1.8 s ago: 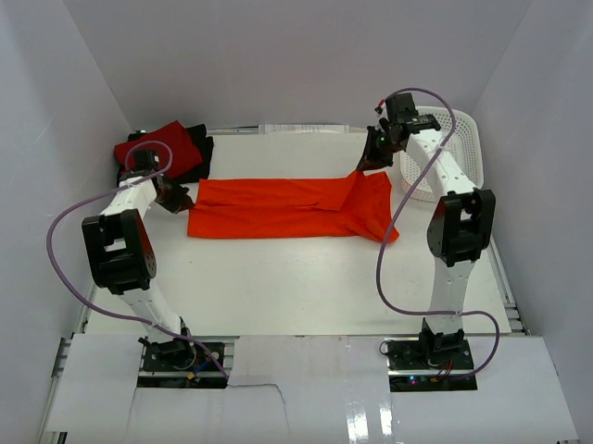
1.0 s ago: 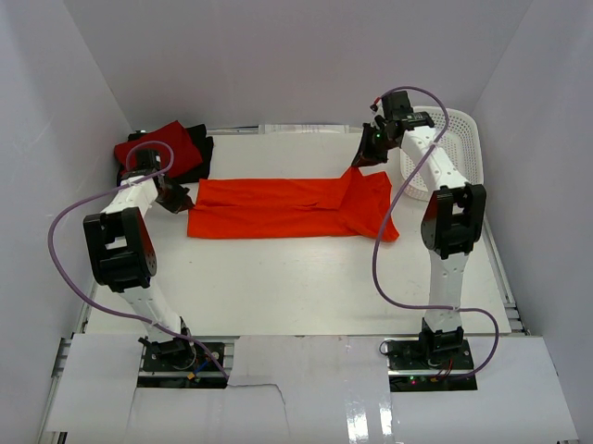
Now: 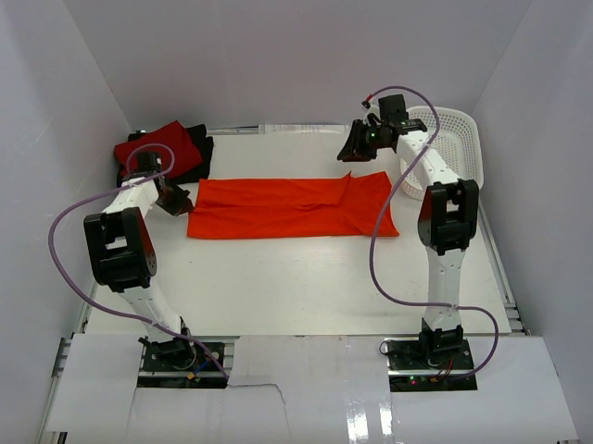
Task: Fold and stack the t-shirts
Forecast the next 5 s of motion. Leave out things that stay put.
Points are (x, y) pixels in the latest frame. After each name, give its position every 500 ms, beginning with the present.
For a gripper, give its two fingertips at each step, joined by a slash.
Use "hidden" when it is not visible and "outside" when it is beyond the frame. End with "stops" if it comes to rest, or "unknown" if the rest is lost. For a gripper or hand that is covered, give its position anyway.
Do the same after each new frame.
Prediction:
robot's left gripper: (192, 208)/(192, 208) (181, 202)/(183, 200) (222, 200)/(225, 199) (243, 217)/(245, 216) (241, 227)/(242, 226) (238, 228)/(240, 228) stops
robot's right gripper: (338, 158)/(343, 159) (343, 168)/(357, 171) (361, 224)/(383, 228) (374, 225)/(398, 228) (383, 230)/(388, 230) (393, 227)/(393, 227) (386, 230)/(409, 234) (381, 228)/(399, 231) (379, 236)/(388, 237) (392, 237)/(392, 237) (390, 228)/(408, 230)

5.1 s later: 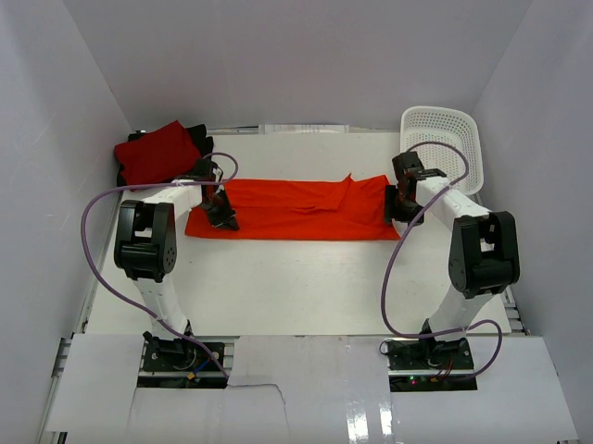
robot's left gripper: (235, 229)/(236, 228) (224, 232)/(225, 231) (249, 213)/(250, 212) (248, 226)/(249, 226) (247, 226)/(248, 226) (276, 209)/(276, 208) (300, 229)/(300, 229) (302, 228)/(302, 228) (306, 232)/(306, 232) stops
robot's right gripper: (390, 225)/(408, 226) (370, 195)/(383, 196) (371, 239)/(371, 239) (385, 246)/(385, 246) (388, 237)/(389, 237) (341, 211)/(355, 218) (321, 196)/(332, 205) (318, 200)/(331, 208) (322, 203)/(335, 211) (320, 203)/(332, 211) (314, 181)/(319, 184)

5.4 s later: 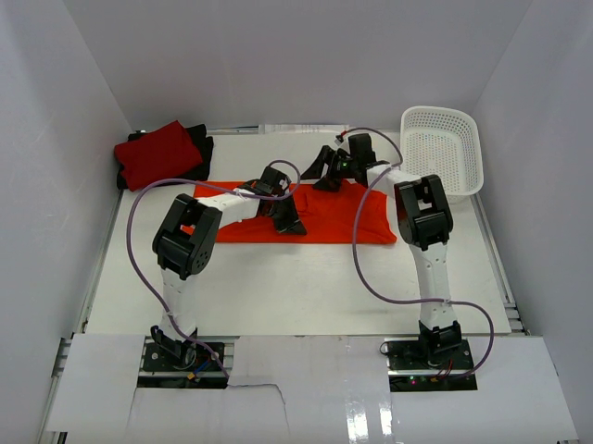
robot's left gripper: (306, 233)/(306, 233) (302, 234)/(302, 234) (318, 184)/(329, 182) (320, 203)/(330, 203) (314, 201)/(322, 202) (306, 188)/(315, 188) (228, 167)/(228, 167) (227, 174)/(227, 174) (218, 184)/(218, 184) (214, 187)/(214, 187) (209, 213)/(209, 213)
robot's right gripper: (301, 177)/(312, 186) (313, 174)/(326, 178) (343, 206)/(343, 206) (362, 234)/(362, 234) (366, 241)/(366, 241) (365, 226)/(365, 226) (365, 226)/(365, 226) (365, 226)/(365, 226) (366, 226)/(366, 226) (367, 218)/(367, 218) (363, 200)/(363, 200)

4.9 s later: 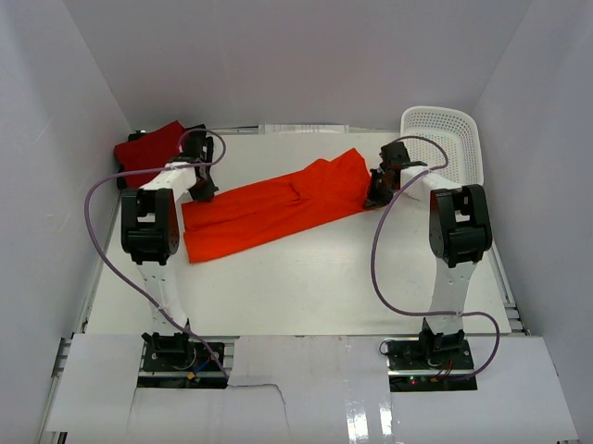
orange t-shirt: (279, 206) (282, 215) (285, 224) (289, 227) (295, 232) (299, 237) stops
robot's left gripper: (209, 201)/(209, 201) (226, 239)/(226, 239) (231, 272)/(231, 272) (257, 296)/(257, 296) (281, 311)/(281, 311) (291, 303)/(291, 303) (255, 250)/(255, 250) (252, 259)/(264, 255) (258, 302)/(270, 296) (253, 329)/(266, 321) (252, 323)/(264, 314)
robot's right gripper: (366, 206)/(366, 206) (353, 186)/(353, 186) (338, 166)/(338, 166) (333, 157)/(333, 157) (333, 152)/(333, 152) (334, 149)/(335, 149) (350, 147)/(350, 147) (343, 252)/(357, 256) (339, 312)/(355, 317) (337, 327)/(348, 334) (332, 318)/(341, 326)

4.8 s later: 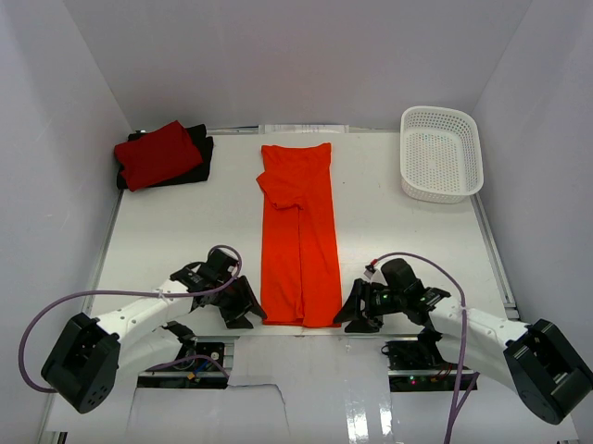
orange t-shirt: (299, 237) (299, 237) (299, 237) (299, 237) (299, 237) (299, 236) (298, 231) (297, 221) (296, 213) (295, 209) (295, 205)
robot's left gripper: (253, 326)/(266, 316) (252, 323)/(265, 313) (255, 320)/(268, 311) (259, 318)/(266, 313) (268, 318)/(268, 318) (267, 318)/(267, 318) (268, 300)/(268, 300) (265, 268)/(265, 268) (262, 252)/(262, 252) (262, 237)/(262, 237) (265, 217)/(265, 217)
robot's right gripper: (333, 320)/(344, 329) (331, 320)/(338, 325) (333, 321)/(333, 321) (332, 321)/(332, 321) (331, 321)/(331, 321) (331, 319)/(331, 319) (325, 305)/(325, 305) (318, 280)/(318, 280) (325, 255)/(325, 255) (322, 242)/(322, 242) (322, 224)/(322, 224)

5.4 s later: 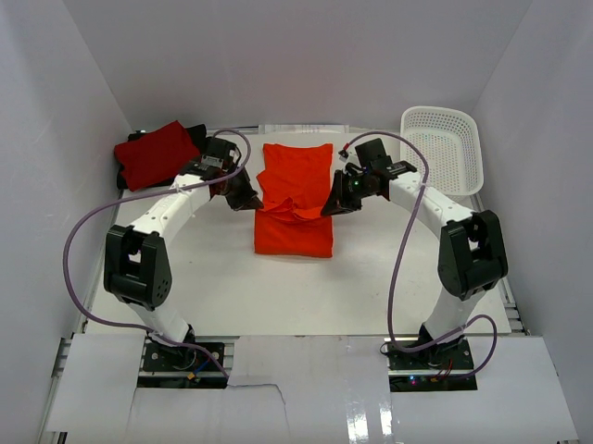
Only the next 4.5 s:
robot's left gripper: (262, 206)/(262, 206) (262, 202)/(262, 202) (263, 196)/(263, 196) (264, 196)/(264, 196) (265, 198)/(265, 198) (267, 190)/(267, 190) (256, 163)/(273, 154) (265, 209)/(265, 209) (275, 220)/(275, 220) (282, 238)/(282, 238)
robot's right gripper: (322, 213)/(322, 213) (322, 206)/(322, 206) (323, 201)/(323, 201) (321, 197)/(321, 197) (322, 199)/(322, 199) (319, 192)/(324, 194) (317, 165)/(326, 168) (313, 206)/(313, 206) (290, 208)/(290, 208) (286, 204)/(286, 204)

